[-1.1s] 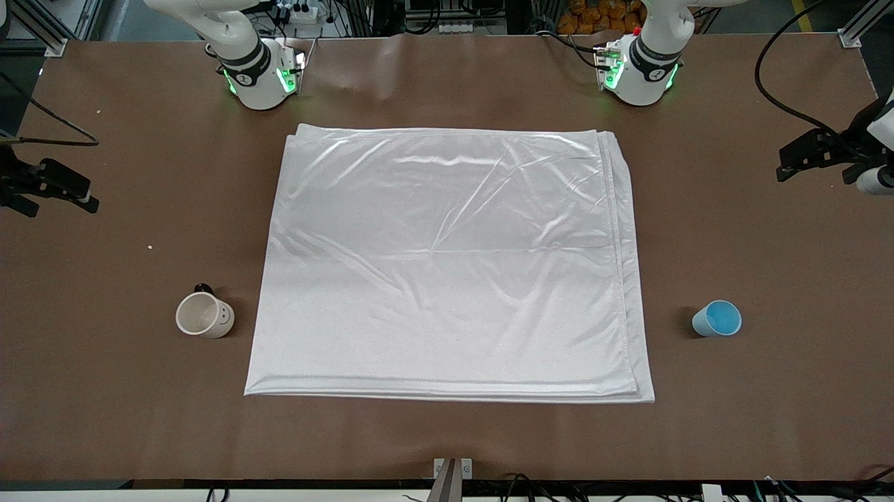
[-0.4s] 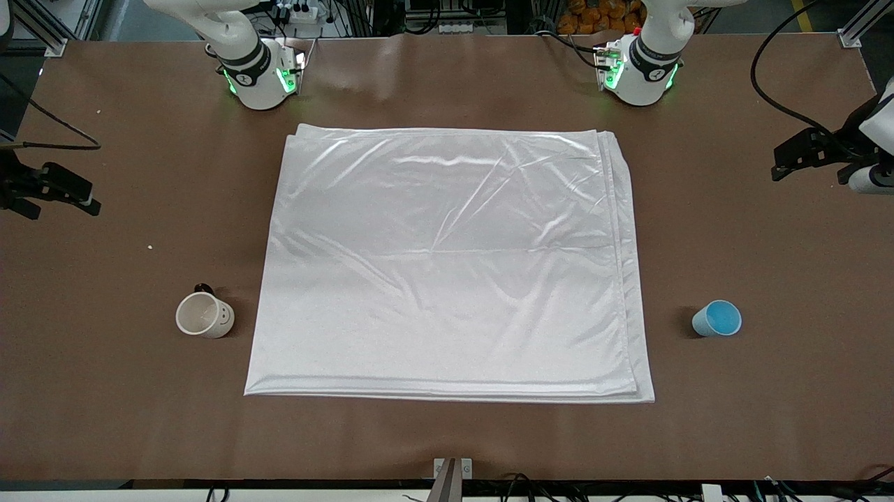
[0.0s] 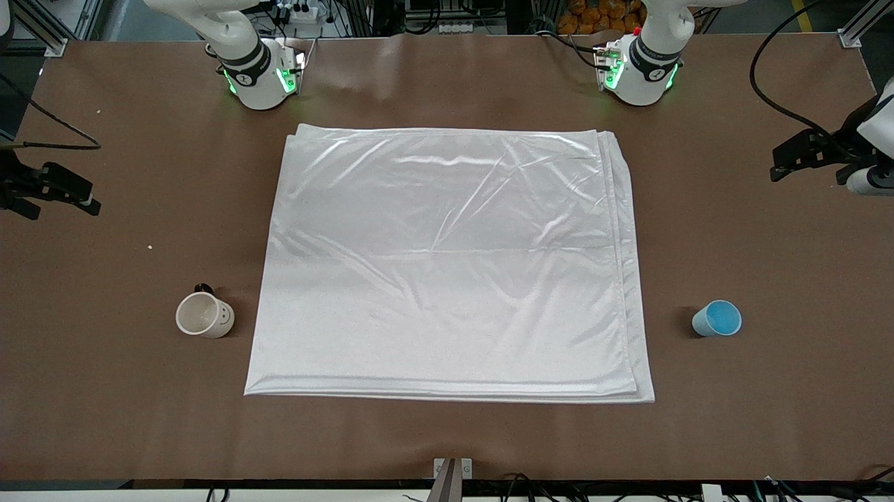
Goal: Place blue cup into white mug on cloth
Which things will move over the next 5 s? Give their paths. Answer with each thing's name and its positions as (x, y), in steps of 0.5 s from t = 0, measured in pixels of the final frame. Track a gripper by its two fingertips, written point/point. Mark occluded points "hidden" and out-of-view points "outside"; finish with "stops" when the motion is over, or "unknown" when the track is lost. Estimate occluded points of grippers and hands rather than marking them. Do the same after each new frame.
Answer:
white mug: (205, 314) (205, 314) (205, 314) (205, 314) (205, 314) (205, 317) (217, 318) (285, 301) (400, 281) (457, 276) (462, 277)
blue cup: (717, 319) (717, 319) (717, 319) (717, 319) (717, 319) (717, 319) (724, 323) (726, 328) (689, 321) (632, 307) (589, 290)
left gripper: (98, 215)/(101, 204) (110, 218)/(113, 206) (160, 247)/(163, 236) (201, 278)/(205, 266) (215, 291)/(222, 279) (212, 300)/(222, 289) (221, 299)/(231, 289) (289, 280)/(300, 271) (403, 259)/(416, 252) (460, 257)/(474, 251) (463, 258)/(477, 252)
right gripper: (771, 170)/(773, 181) (757, 203)/(757, 215) (750, 265)/(751, 276) (733, 301)/(735, 312) (723, 311)/(724, 322) (720, 313)/(721, 322) (731, 316)/(733, 324) (733, 318)/(734, 327) (693, 314)/(695, 322) (631, 302)/(634, 311) (584, 285)/(589, 294)

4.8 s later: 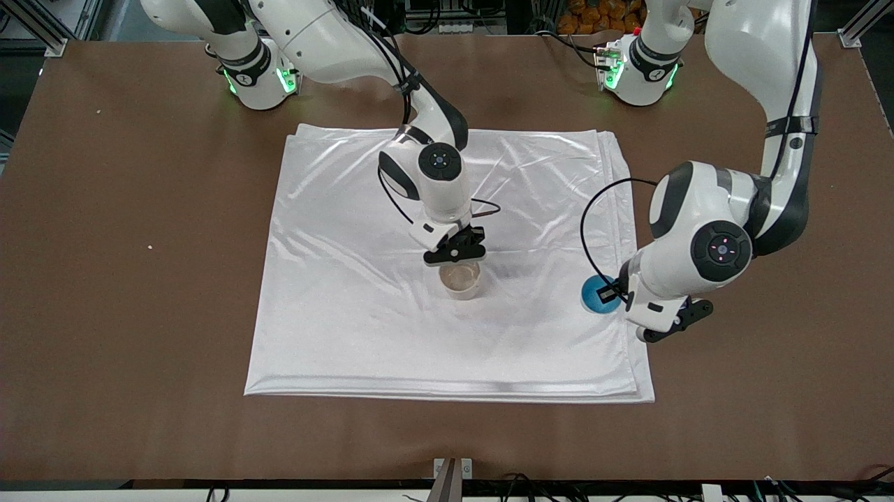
blue cup: (602, 294) (567, 283) (521, 268) (475, 264) (461, 266) (462, 272) stops
left gripper: (462, 259)/(476, 254) (464, 255)/(479, 250) (405, 219)/(421, 209) (251, 215)/(259, 198) (169, 224)/(173, 210) (128, 229)/(132, 217) (142, 234)/(146, 223) (157, 238)/(161, 227) (144, 242)/(149, 231) (136, 236)/(138, 225) (133, 228)/(137, 216)
right gripper: (598, 290)/(602, 298) (562, 278)/(566, 286) (513, 262)/(519, 270) (467, 255)/(472, 264) (453, 257)/(458, 265) (453, 262)/(458, 270) (453, 264)/(458, 275) (531, 308)/(537, 320) (612, 319)/(616, 331) (682, 291)/(685, 304) (751, 213)/(752, 224)

